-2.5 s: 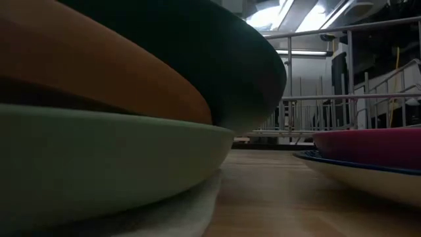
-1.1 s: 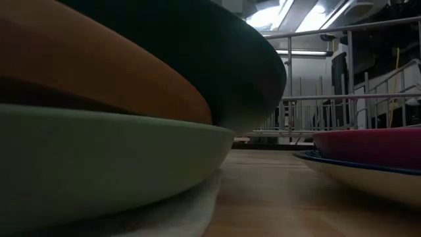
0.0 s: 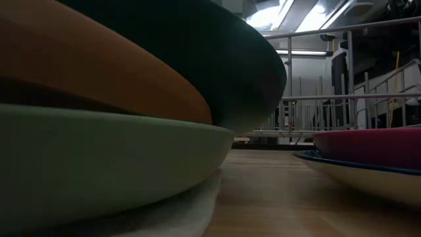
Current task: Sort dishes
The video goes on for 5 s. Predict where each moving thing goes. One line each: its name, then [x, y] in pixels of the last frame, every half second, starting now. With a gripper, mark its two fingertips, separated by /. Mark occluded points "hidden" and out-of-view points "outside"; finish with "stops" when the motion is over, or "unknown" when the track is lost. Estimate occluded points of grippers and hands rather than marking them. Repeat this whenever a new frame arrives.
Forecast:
light green plate: hidden hidden hidden hidden hidden hidden hidden hidden [220, 5] [247, 7] hidden

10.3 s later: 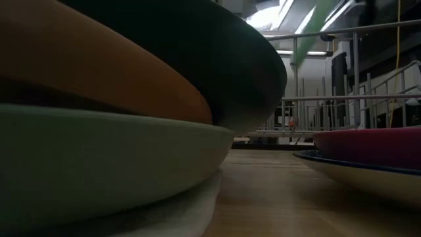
light green plate: [314, 24] [326, 51] [333, 65] [331, 65] [332, 72] [334, 78] [336, 84] [337, 88] [342, 93] stops
right gripper: outside outside [335, 34]/[348, 37] [334, 34]/[348, 37] [336, 40]/[349, 43] [338, 46]/[350, 50] [339, 52]/[352, 56] [339, 53]/[353, 59] [348, 57]/[366, 67] [360, 51]/[378, 64] [371, 48]/[388, 60]

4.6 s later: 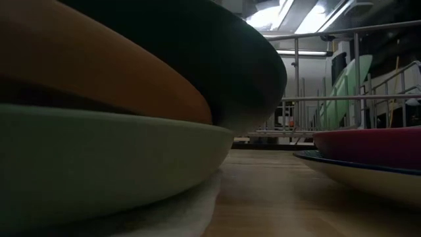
dark green bowl: [172, 53] [172, 53] [172, 53] [172, 53] [174, 55] [197, 76] [225, 104] [252, 133] [268, 149] stops
right gripper: [362, 49]/[380, 63] [373, 48]/[390, 60] [389, 66]/[405, 67] [392, 72]/[408, 69] [392, 72]/[408, 69] [392, 74]/[408, 70] [392, 74]/[408, 70] [392, 74]/[408, 70] [393, 70]/[409, 68] [395, 65]/[411, 63] [395, 63]/[411, 62]

